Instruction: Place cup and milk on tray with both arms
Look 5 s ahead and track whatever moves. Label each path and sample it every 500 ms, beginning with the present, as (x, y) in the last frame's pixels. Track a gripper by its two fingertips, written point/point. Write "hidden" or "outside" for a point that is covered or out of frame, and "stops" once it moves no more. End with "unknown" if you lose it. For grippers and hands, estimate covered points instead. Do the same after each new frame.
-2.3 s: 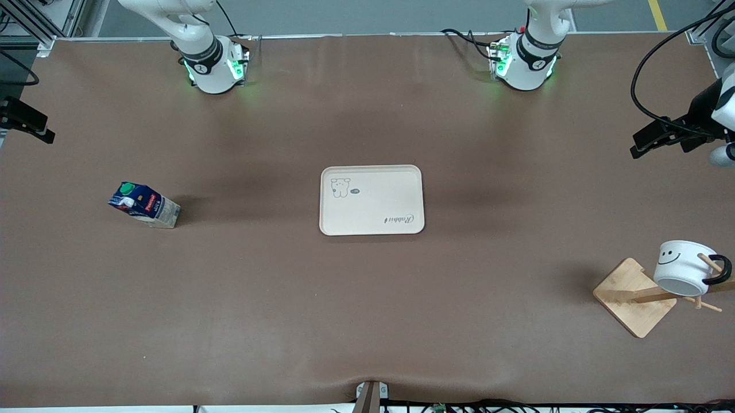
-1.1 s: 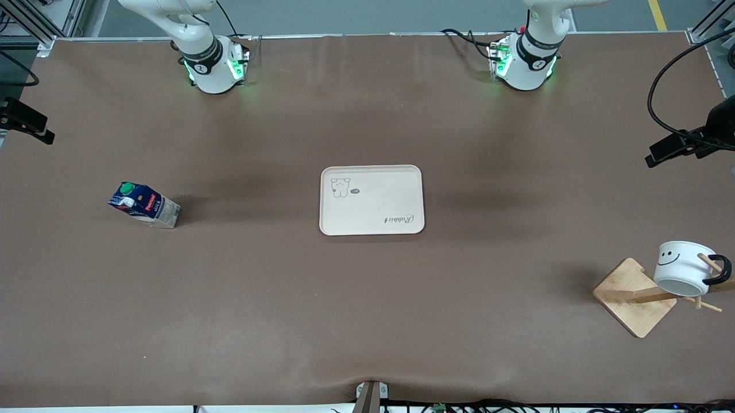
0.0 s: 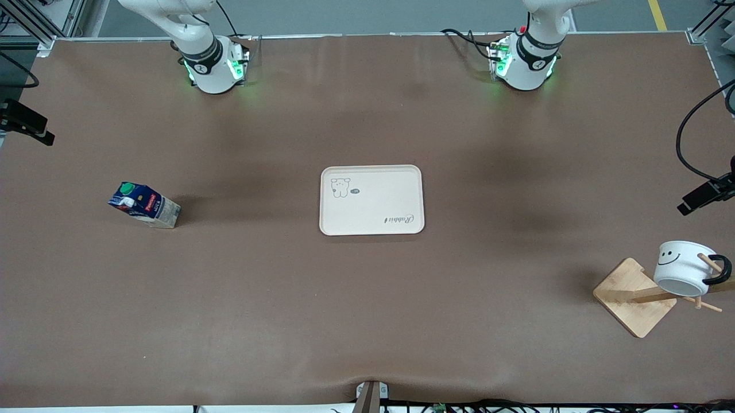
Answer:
robot's left gripper: (683, 212)/(718, 199) (667, 232)/(699, 220) (655, 250)/(688, 241) (659, 259)/(690, 255) (663, 262)/(690, 260) (664, 264)/(680, 263) (662, 264)/(666, 264) (662, 264)/(666, 264) (660, 263)/(664, 263) (658, 259)/(662, 259) (653, 250)/(657, 250)

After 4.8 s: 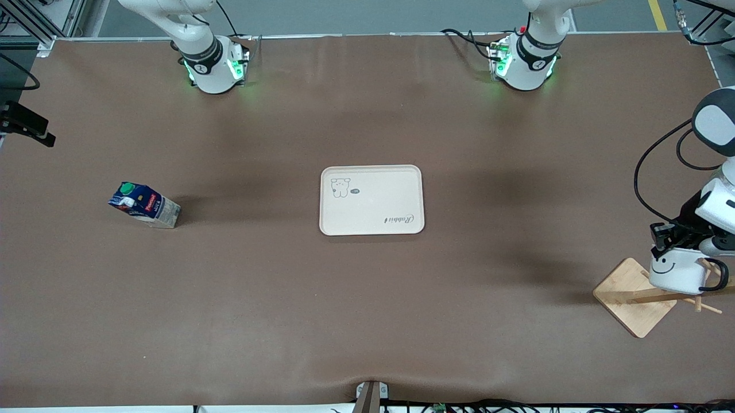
white smiley mug: (681, 271) (671, 262) (661, 254) (640, 245) (615, 237) (570, 224) (522, 210) (476, 196) (441, 185) (419, 181) (413, 182)
robot's left gripper: (656, 255)/(660, 255) (650, 246)/(653, 246) (640, 236)/(643, 236) (623, 230)/(627, 230) (598, 222)/(601, 222) (559, 214)/(562, 213) (509, 206)/(512, 204) (465, 195)/(467, 193) (430, 189)/(432, 187) (402, 192)/(404, 190) (395, 193)/(396, 191)
robot's right gripper: (1, 141)/(52, 142) (1, 141)/(52, 142) (1, 141)/(52, 142) (1, 142)/(52, 143) (3, 144)/(53, 145) (13, 158)/(62, 159) (34, 186)/(79, 186) (48, 188)/(87, 188) (60, 190)/(97, 191) (76, 187)/(109, 192) (98, 190)/(129, 195)

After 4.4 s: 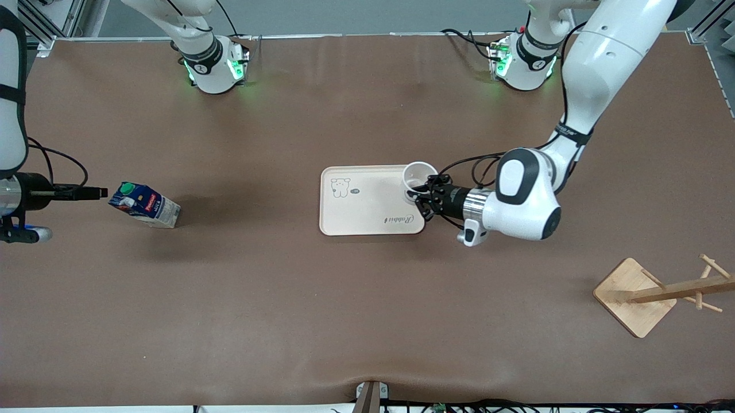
blue milk carton: (146, 205) (146, 205) (146, 205) (148, 202) (152, 197) (173, 193) (231, 189) (289, 184) (327, 188) (346, 188) (343, 186)
robot's left gripper: (408, 192)/(410, 189) (394, 193)/(395, 191) (396, 193)/(397, 190) (397, 207)/(405, 187) (429, 224)/(447, 195) (502, 249)/(526, 223) (576, 249)/(607, 224) (616, 207)/(659, 188) (613, 184)/(659, 170) (636, 151)/(687, 147) (634, 142)/(684, 138)
robot's right gripper: (72, 189)/(105, 192) (93, 192)/(124, 198) (105, 187)/(134, 193) (113, 194)/(139, 201) (123, 186)/(137, 190) (135, 178)/(151, 182) (195, 170)/(213, 173) (270, 164)/(287, 168) (312, 172)/(328, 176) (336, 174)/(351, 177) (335, 170)/(350, 173)

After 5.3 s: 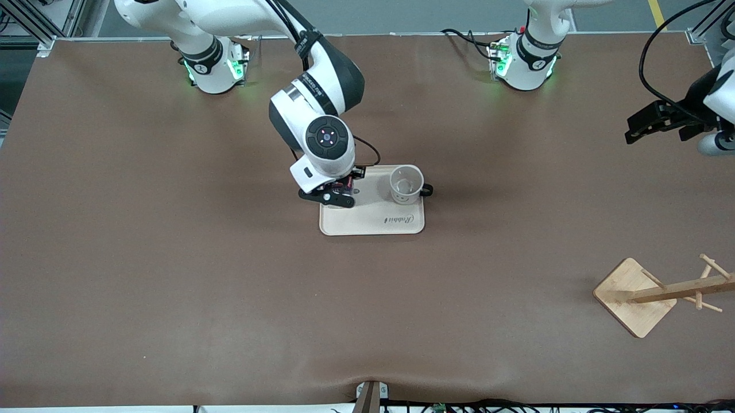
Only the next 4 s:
robot's right gripper: (330, 172)/(345, 175) (320, 171)/(352, 177) (315, 175)/(349, 182) (237, 188)/(272, 205) (182, 168)/(219, 190) (118, 167)/(160, 183) (38, 173)/(84, 179) (14, 167)/(64, 167) outside/(50, 147)

